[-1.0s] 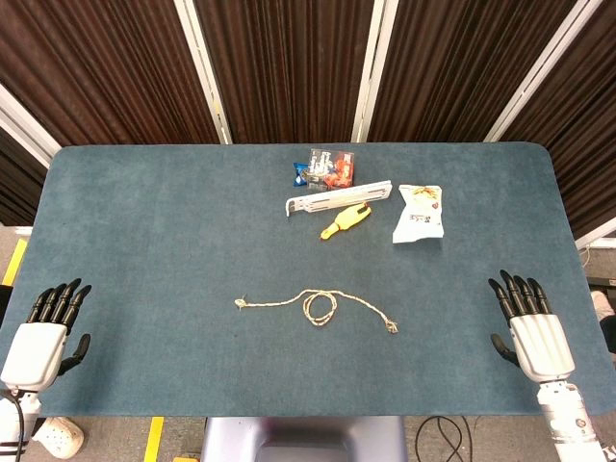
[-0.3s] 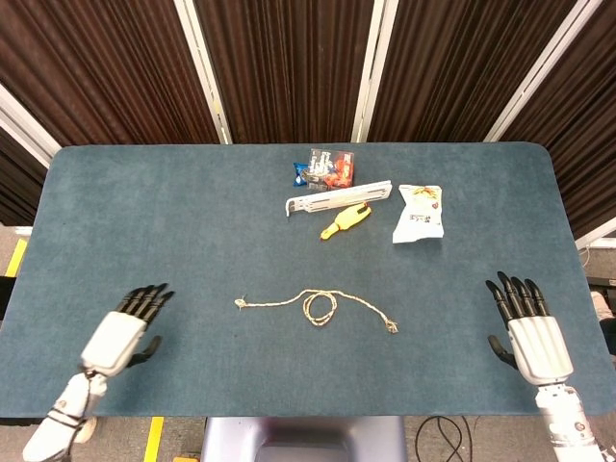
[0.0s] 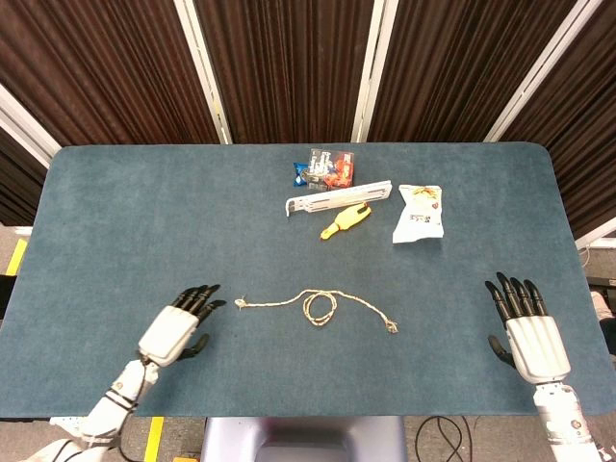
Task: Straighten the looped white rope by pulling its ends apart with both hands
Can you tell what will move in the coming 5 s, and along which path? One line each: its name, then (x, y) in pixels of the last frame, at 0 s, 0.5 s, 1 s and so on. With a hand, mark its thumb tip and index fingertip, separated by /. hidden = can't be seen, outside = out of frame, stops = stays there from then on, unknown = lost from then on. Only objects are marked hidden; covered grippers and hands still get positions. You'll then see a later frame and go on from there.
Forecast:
white twisted rope: (318, 307) (318, 307) (318, 307) (318, 307) (318, 307) (316, 308) (309, 309) (304, 310) stops
left robot hand: (206, 335)/(225, 302) (248, 328)/(264, 302) (245, 317)/(256, 297) (244, 310)/(250, 299) (244, 309)/(246, 302) (238, 307)/(241, 299) (223, 312)/(225, 304) (213, 309)/(215, 301) (210, 307)/(212, 299) stops
right robot hand: (490, 336)/(486, 282) (498, 333)/(497, 278) (502, 329)/(503, 274) (502, 330)/(502, 275) (500, 331)/(500, 275) (496, 332)/(493, 277) (432, 341)/(418, 295) (396, 342)/(387, 314) (392, 331)/(387, 311) (392, 327)/(389, 313) (392, 328)/(389, 318)

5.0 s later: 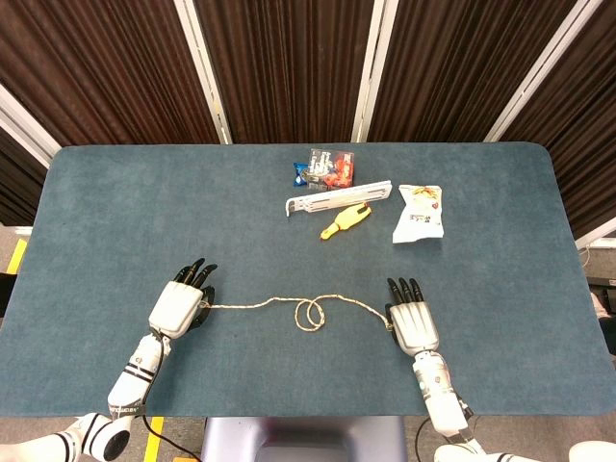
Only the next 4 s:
white twisted rope: (300, 311) (300, 309) (304, 307) (310, 301) (316, 292) (316, 287) (319, 293) stops
left robot hand: (208, 305)/(210, 297) (205, 303)/(206, 296) (197, 300)/(199, 293) (159, 294)/(160, 286) (142, 294)/(143, 286) (140, 295)/(141, 288) (142, 299)/(144, 292) (142, 304)/(150, 273) (135, 308)/(140, 264)
right robot hand: (392, 328)/(389, 318) (396, 323)/(393, 313) (410, 306)/(408, 295) (463, 283)/(462, 273) (492, 278)/(493, 269) (497, 279)/(498, 269) (499, 283)/(498, 273) (499, 287)/(498, 254) (503, 298)/(503, 248)

